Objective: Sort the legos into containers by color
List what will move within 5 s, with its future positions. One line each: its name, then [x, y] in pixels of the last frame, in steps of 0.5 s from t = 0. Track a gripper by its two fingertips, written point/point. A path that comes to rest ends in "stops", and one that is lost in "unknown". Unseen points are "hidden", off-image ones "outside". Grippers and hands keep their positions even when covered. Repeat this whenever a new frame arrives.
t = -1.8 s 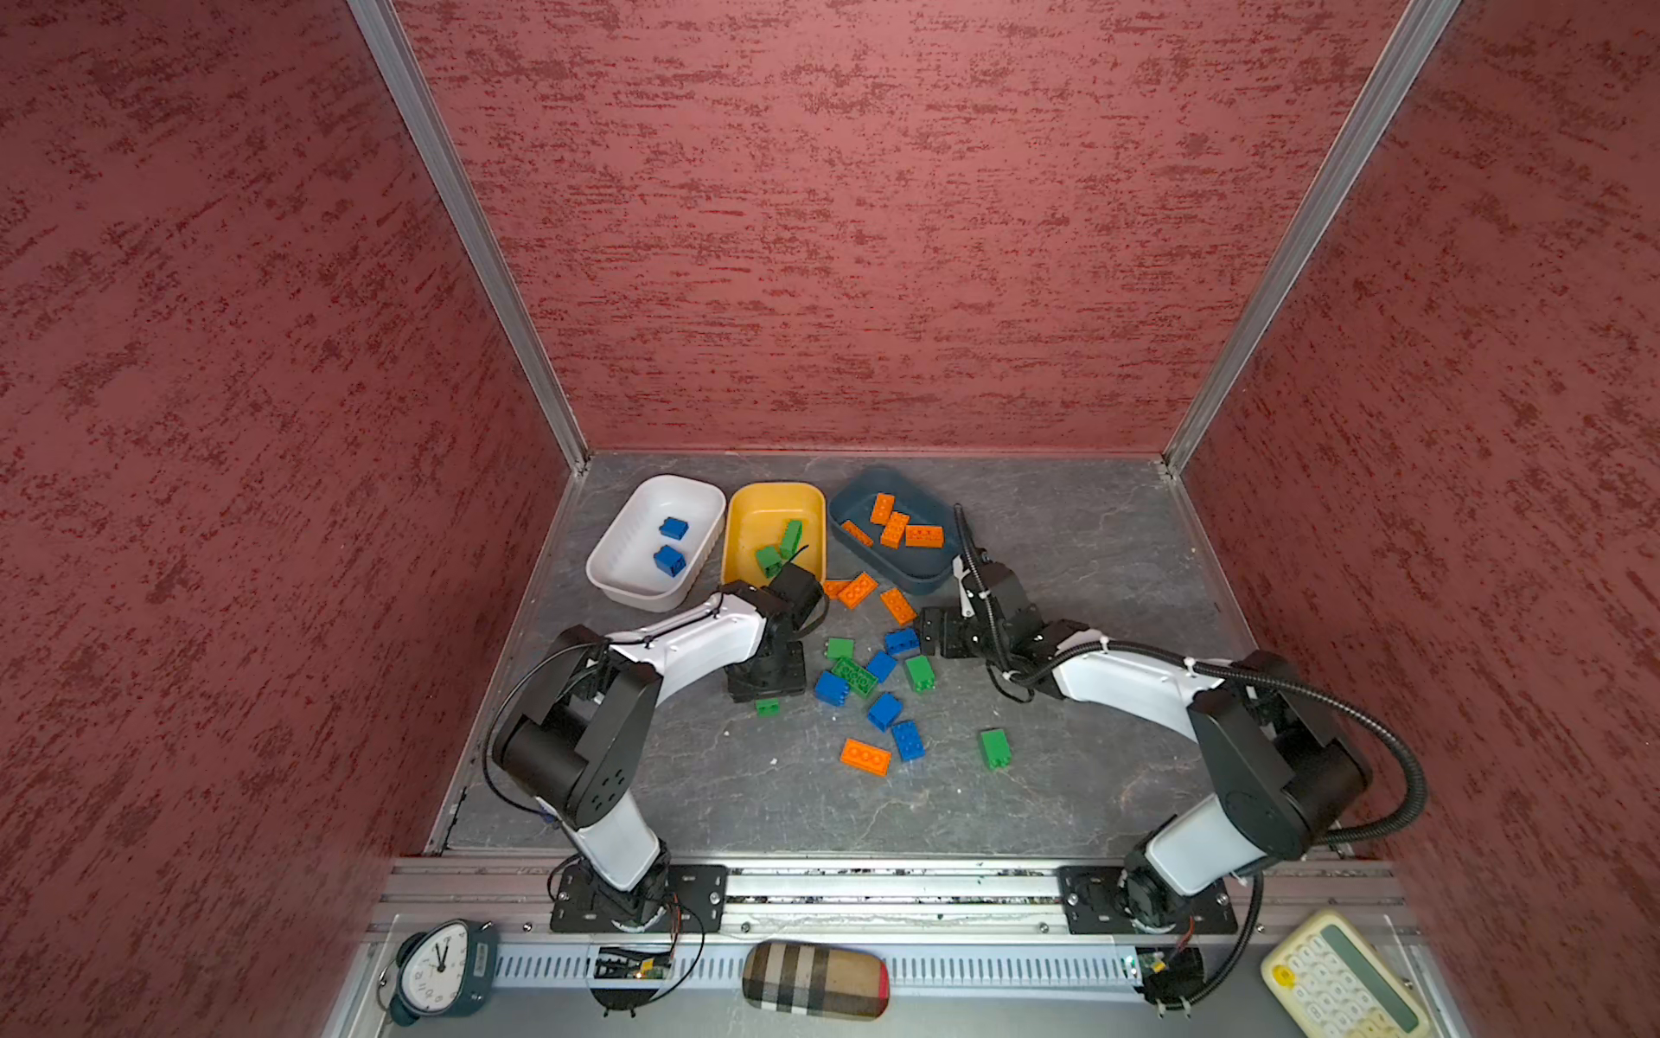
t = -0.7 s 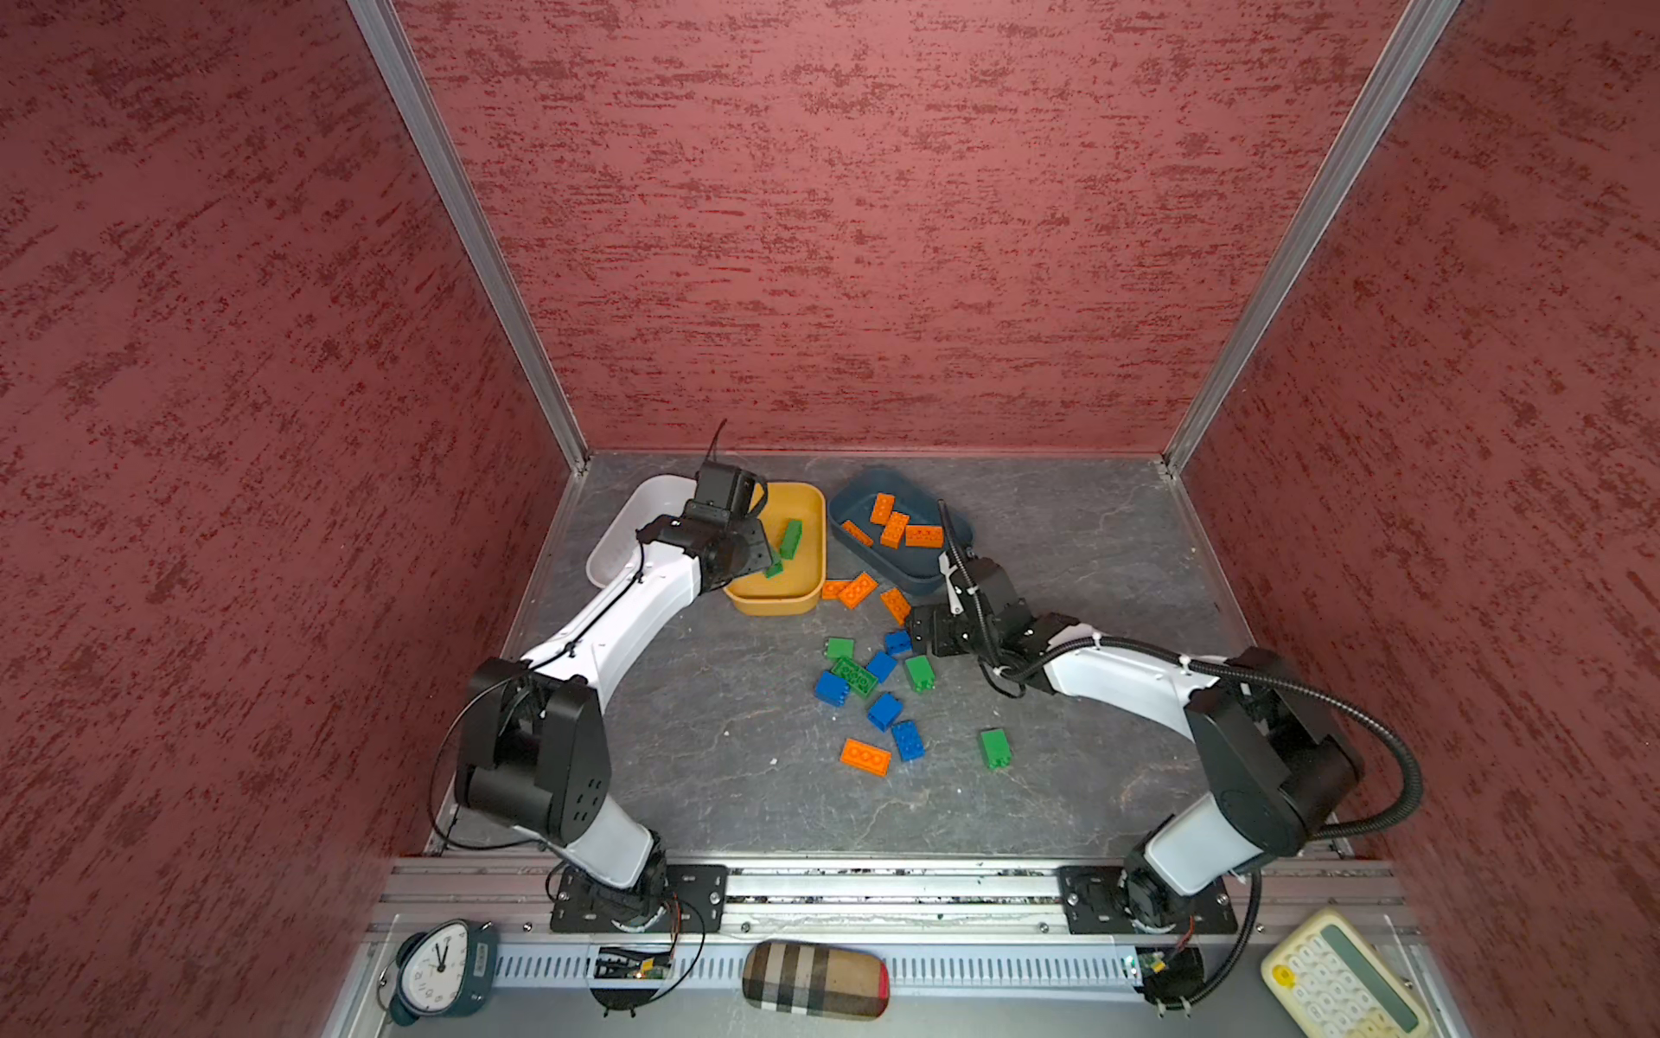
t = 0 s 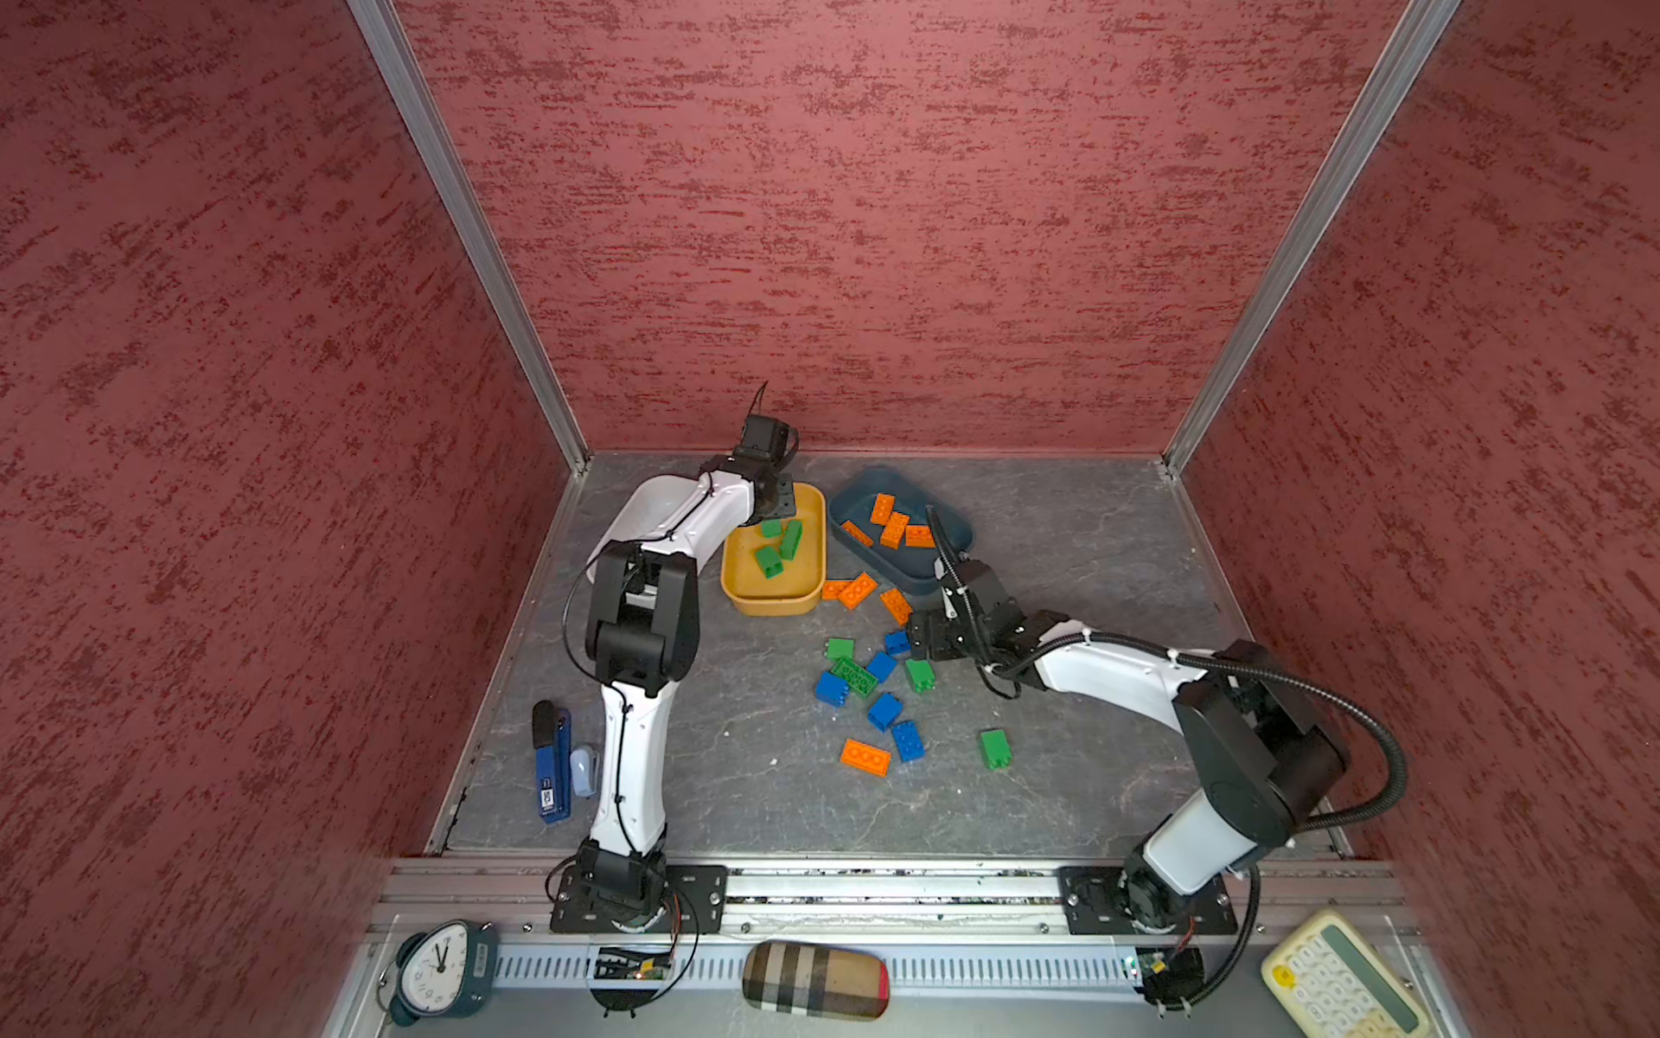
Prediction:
long orange lego brick: [864, 758] [864, 758] [864, 758] [864, 758] [864, 758] [864, 755] [908, 594] [892, 508] [864, 510] stops
robot's left gripper: [751, 505]/[782, 501] [739, 502]/[797, 494] [728, 505]/[787, 492] [701, 518]/[760, 499] [702, 523]/[760, 503] [705, 522]/[763, 501] [736, 501]/[796, 487] [770, 538]/[833, 536] [783, 619]/[845, 629] [795, 671]/[845, 688] [817, 687]/[847, 701]
robot's right gripper: [906, 631]/[959, 623] [883, 655]/[931, 640] [859, 748]/[886, 700] [857, 793]/[864, 737] [860, 778]/[864, 740] [864, 759]/[865, 738] [902, 585]/[917, 574] [883, 499]/[896, 496] [857, 495]/[884, 497] [932, 499]/[984, 505] [980, 549]/[1034, 560]

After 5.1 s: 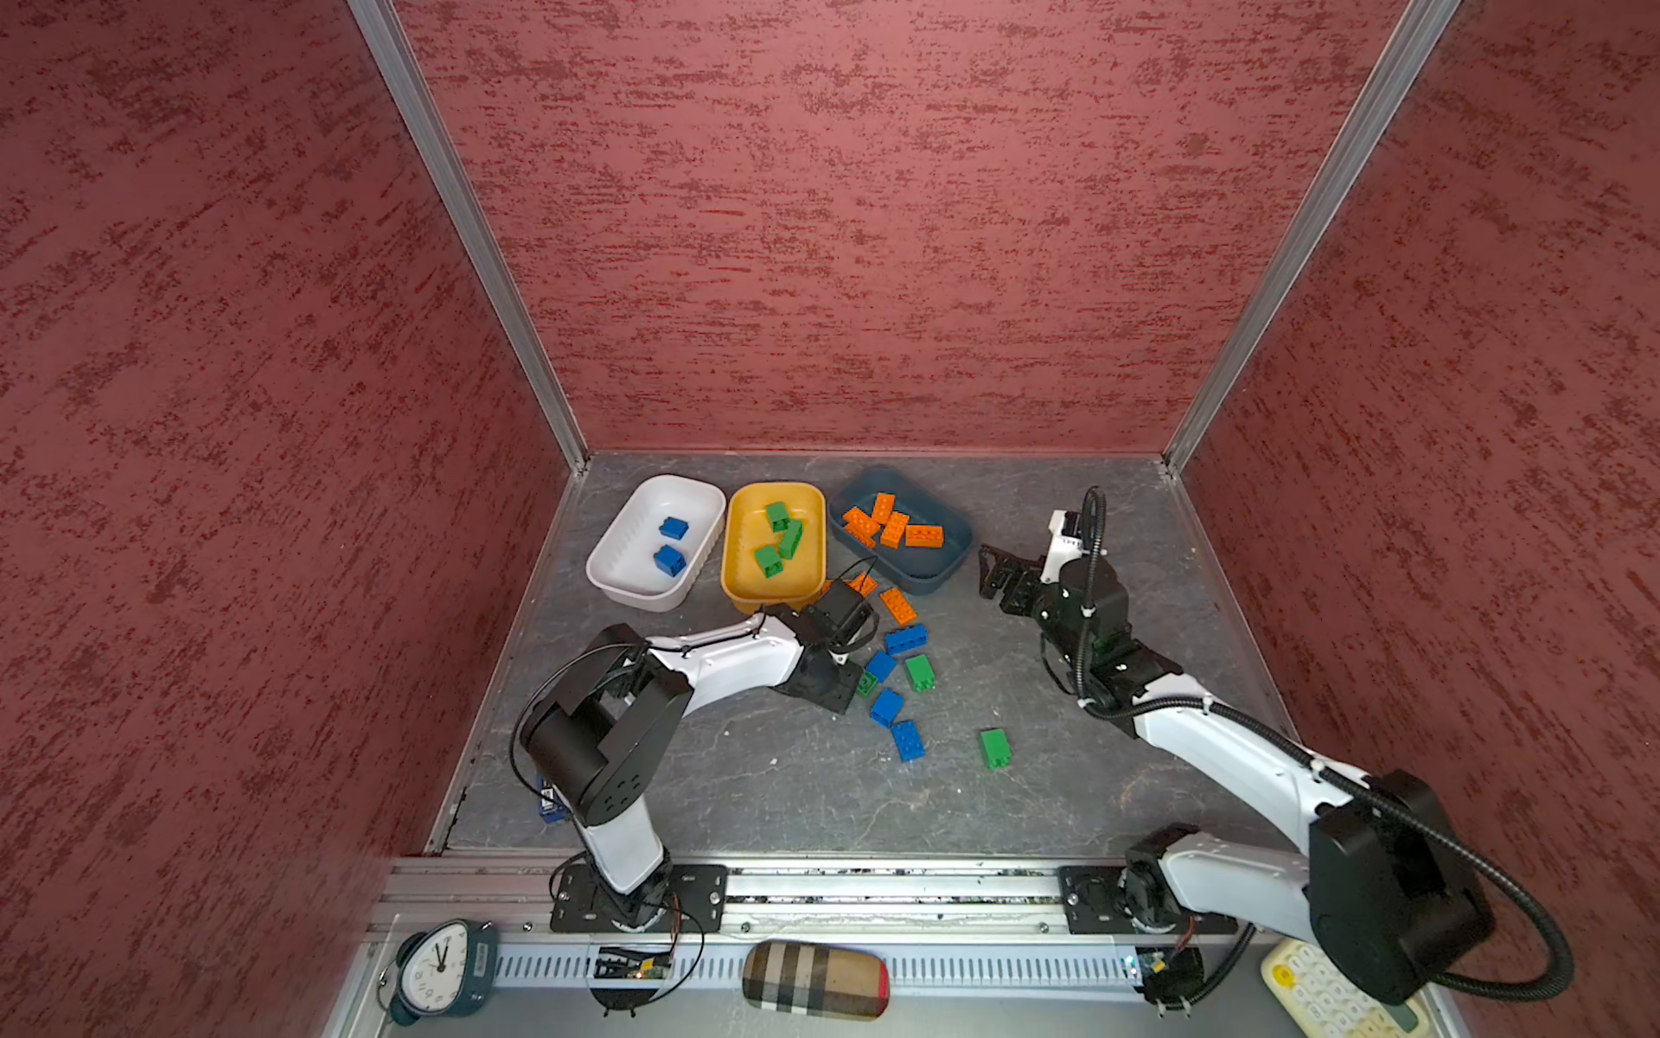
robot's left gripper: [820, 687]/[847, 699] [812, 659]/[838, 666] [706, 576]/[733, 568] [623, 545]/[646, 532] [616, 527]/[655, 507] [665, 522]/[718, 500] [807, 609]/[868, 623] [854, 686]/[891, 703] [872, 703]/[896, 717] [855, 681]/[873, 690] [783, 670]/[804, 672]
robot's right gripper: [982, 549]/[1037, 559] [935, 560]/[994, 552] [877, 577]/[932, 558] [884, 559]/[942, 547] [890, 559]/[949, 548] [898, 568]/[956, 559] [947, 622]/[1005, 621] [950, 648]/[1007, 647] [945, 658]/[1002, 652] [933, 667]/[987, 656] [897, 664]/[947, 646]

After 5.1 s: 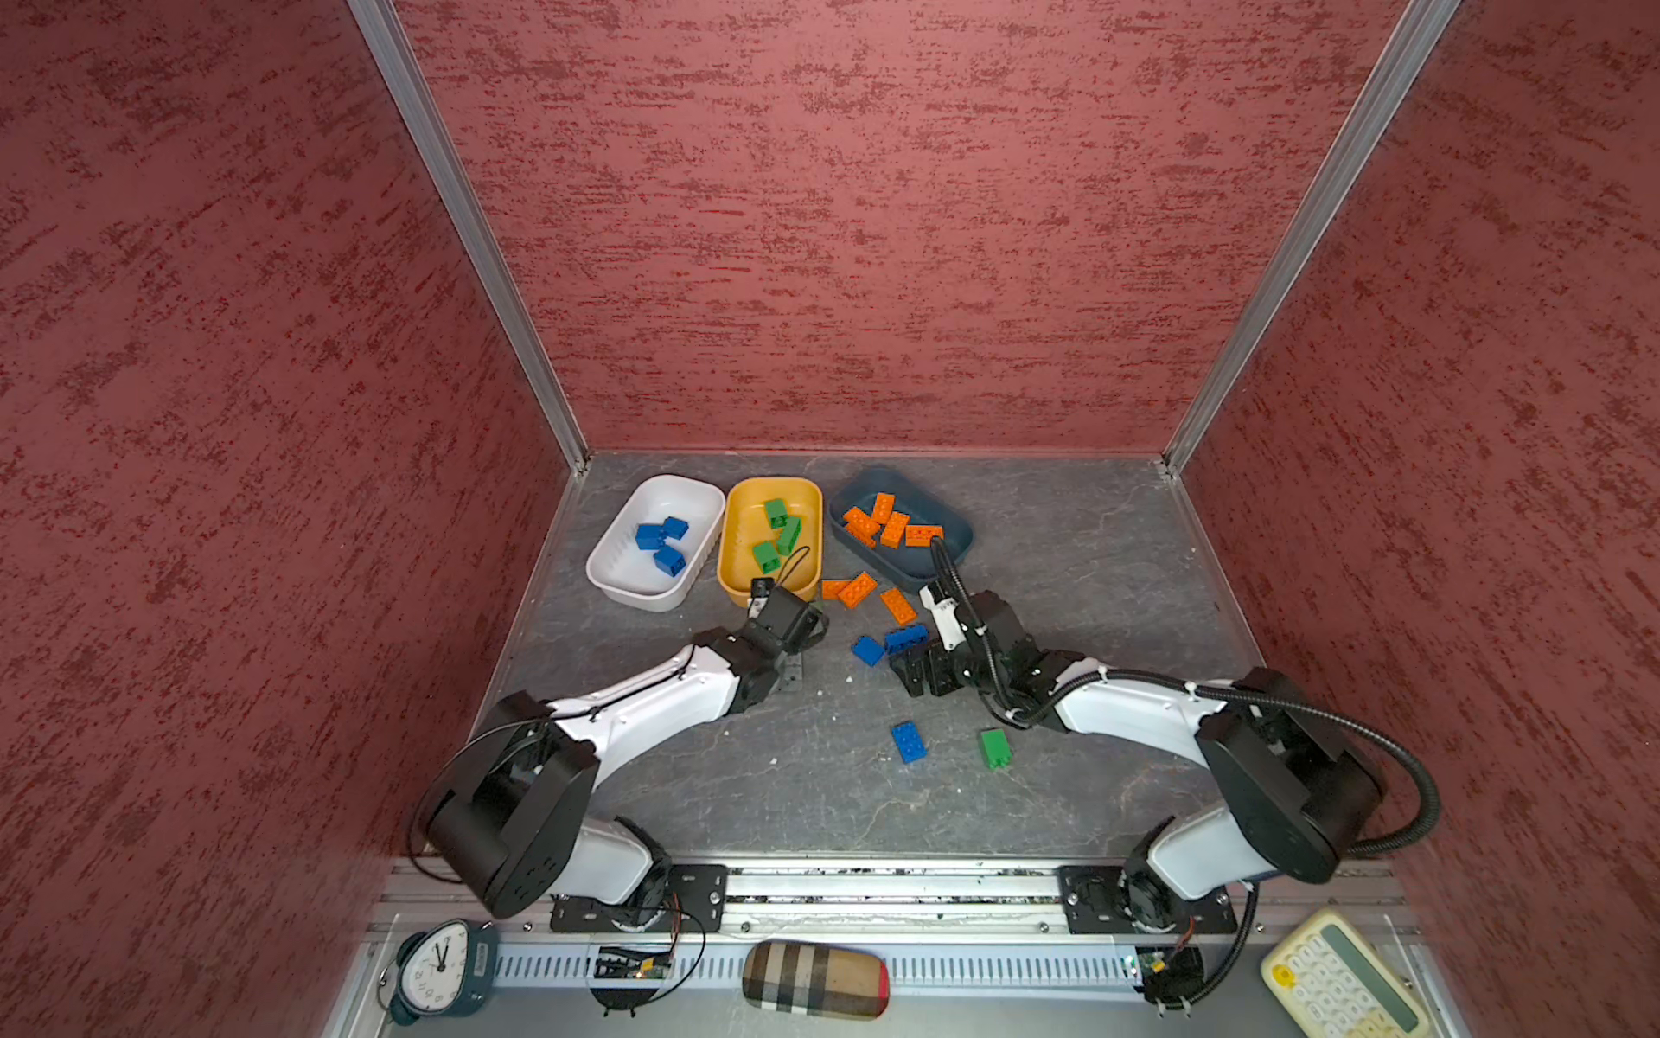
robot's left gripper: [760, 663]/[781, 663] [651, 592]/[671, 582] [600, 569]/[623, 552] [595, 570]/[646, 532] [605, 571]/[656, 532] [613, 570]/[664, 532] [613, 574]/[664, 534] [609, 576]/[660, 534] [603, 580]/[654, 537] [600, 586]/[650, 542] [606, 568]/[658, 527]
robot's right gripper: [889, 663]/[938, 644] [845, 661]/[891, 629] [808, 655]/[849, 616] [780, 667]/[814, 620] [765, 678]/[798, 630] [756, 670]/[785, 624] [765, 670]/[784, 636] [768, 654]/[790, 620] [753, 553]/[783, 528] [745, 549]/[775, 527] [752, 568]/[786, 537]

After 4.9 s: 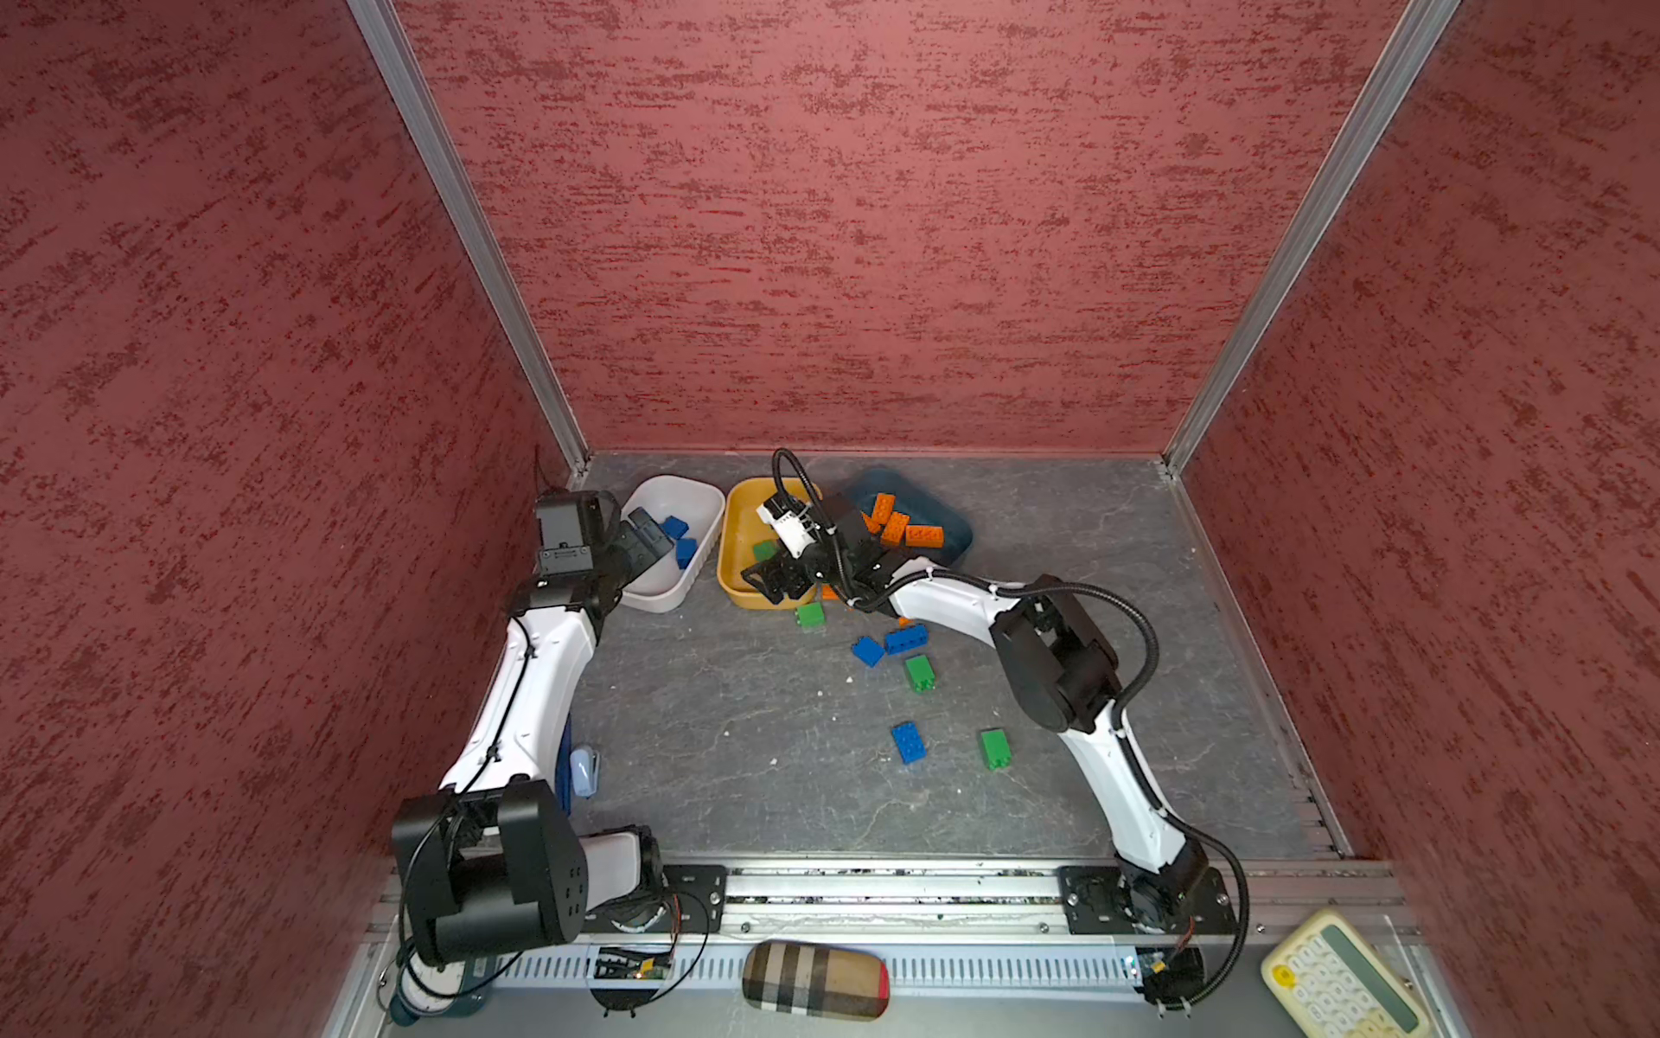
small orange lego brick: [833, 589] hidden [833, 589] hidden [833, 592] hidden [864, 556] [879, 516] hidden hidden [897, 522]
robot's left gripper: [606, 569]/[657, 528] [618, 574]/[668, 535] [625, 543]/[679, 508] [635, 556]/[687, 522] [631, 557]/[683, 523] [631, 557]/[682, 522] [634, 558]/[684, 523] [627, 551]/[675, 515] [623, 546]/[670, 510] [662, 547]/[708, 516] [702, 559]/[750, 534]
robot's right gripper: [747, 570]/[781, 540] [819, 576]/[867, 562] [831, 587]/[875, 590] [836, 586]/[873, 592] [847, 592]/[870, 596] [858, 601]/[877, 602] [848, 579]/[866, 576] [876, 523]/[894, 522] [858, 517]/[886, 513] [859, 559]/[896, 558] [822, 604]/[869, 584]

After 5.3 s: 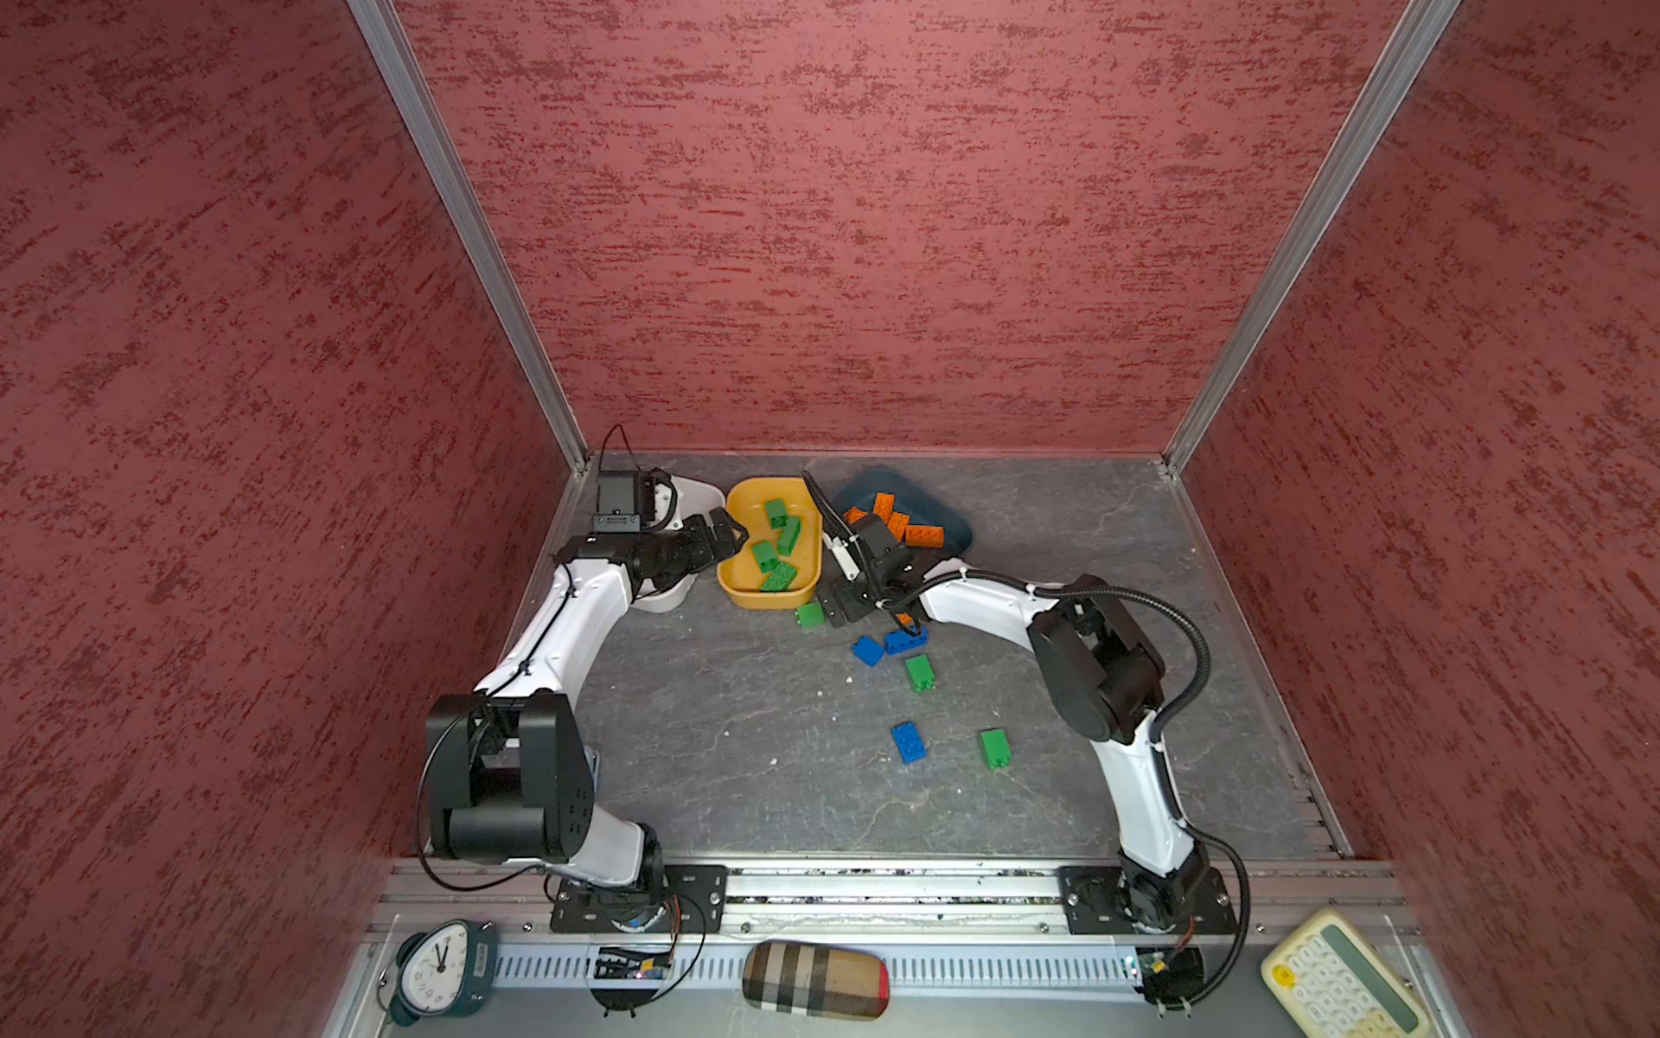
robot's left gripper: [698, 560]/[746, 534] [696, 559]/[745, 534] [696, 559]/[745, 534] [697, 560]/[746, 535] [732, 567]/[792, 558] [795, 616]/[857, 619] [789, 631]/[845, 633] [801, 615]/[837, 609] [818, 625]/[843, 624] [814, 550]/[841, 549] [754, 509]/[778, 505]
robot's right gripper: [827, 599]/[873, 572] [834, 606]/[869, 583] [841, 609]/[871, 592] [844, 577]/[876, 562] [907, 510]/[942, 511] [912, 521]/[966, 521] [949, 540]/[1003, 552] [965, 530]/[1019, 548] [972, 532]/[1027, 552] [970, 533]/[1024, 554] [981, 551]/[1036, 573]

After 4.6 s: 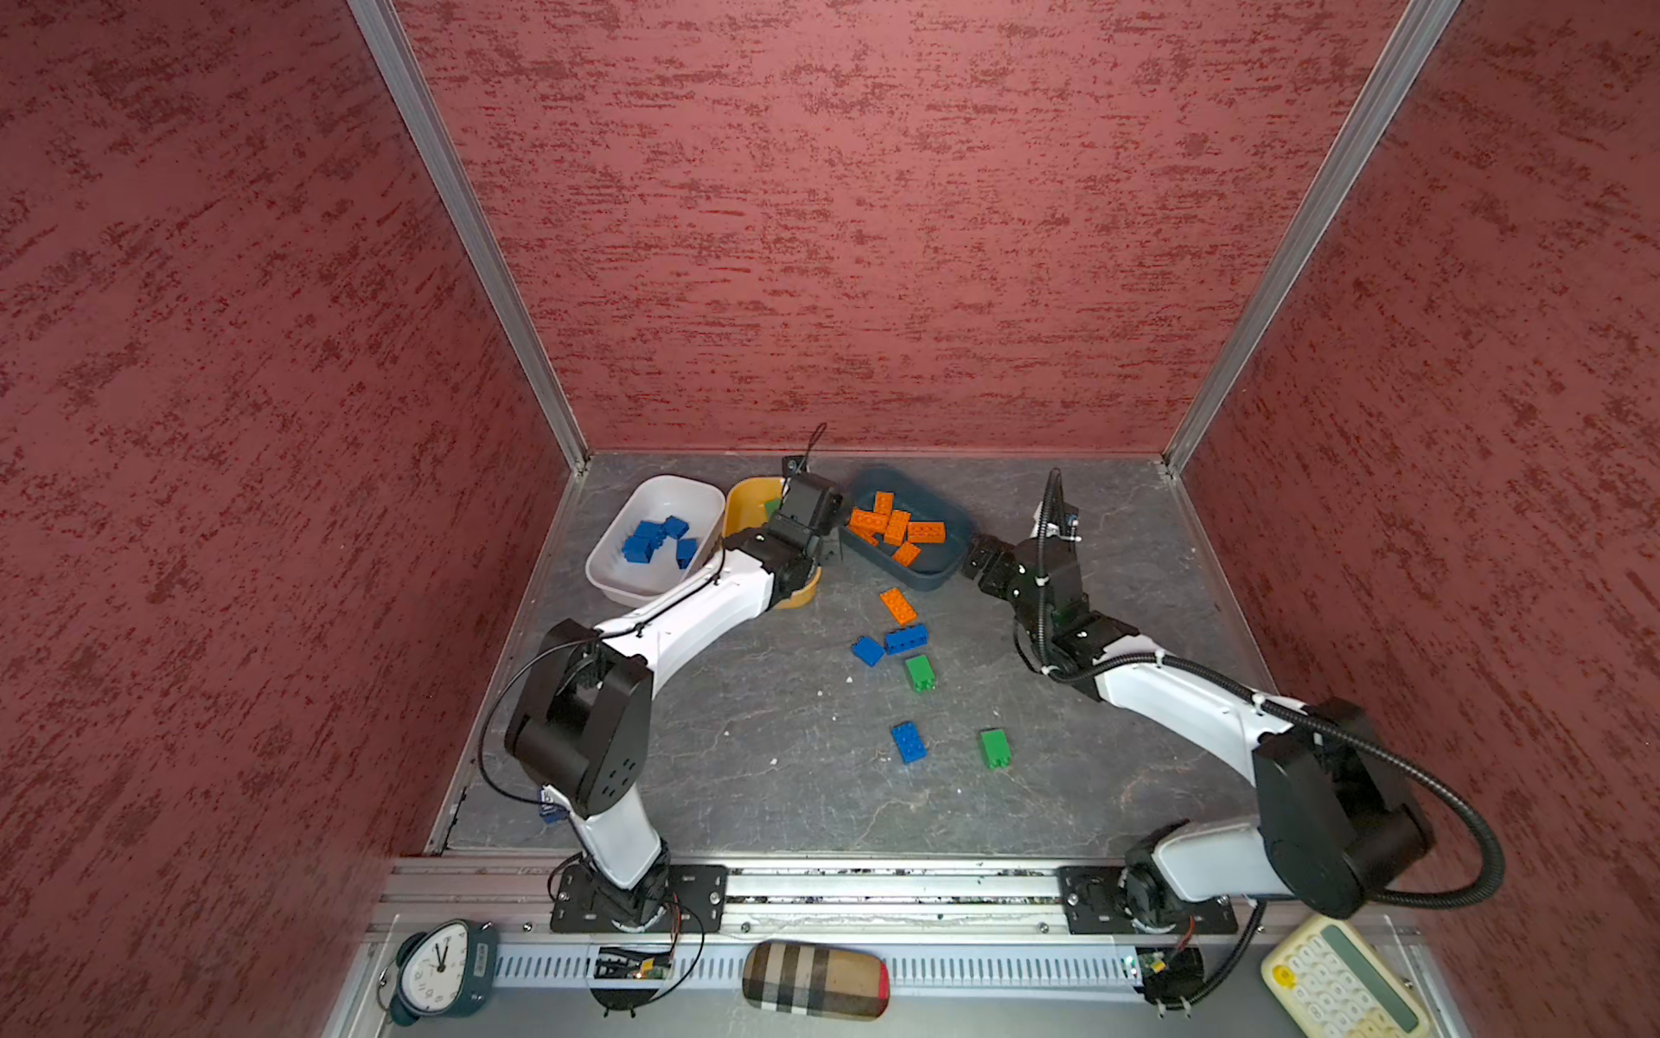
long blue lego brick: [905, 638] [905, 638] [905, 638] [905, 638] [906, 638] [907, 638] [906, 627] [895, 589] hidden [648, 586] hidden
robot's left gripper: [796, 532]/[822, 530] [750, 506]/[774, 502] [744, 498]/[797, 490] [845, 520]/[900, 537] [887, 621]/[914, 648] [888, 633]/[907, 653] [899, 635]/[908, 644] [814, 536]/[827, 538] [647, 555]/[659, 546] [628, 579]/[667, 549] [691, 544]/[750, 528]
robot's right gripper: [974, 536]/[1028, 557] [982, 559]/[1038, 581] [989, 572]/[1046, 594] [1000, 584]/[1056, 611] [1000, 585]/[1056, 613] [1003, 584]/[1058, 613] [989, 587]/[1045, 610] [962, 583]/[1016, 598] [946, 580]/[1000, 590] [944, 576]/[998, 586] [952, 583]/[1007, 598]

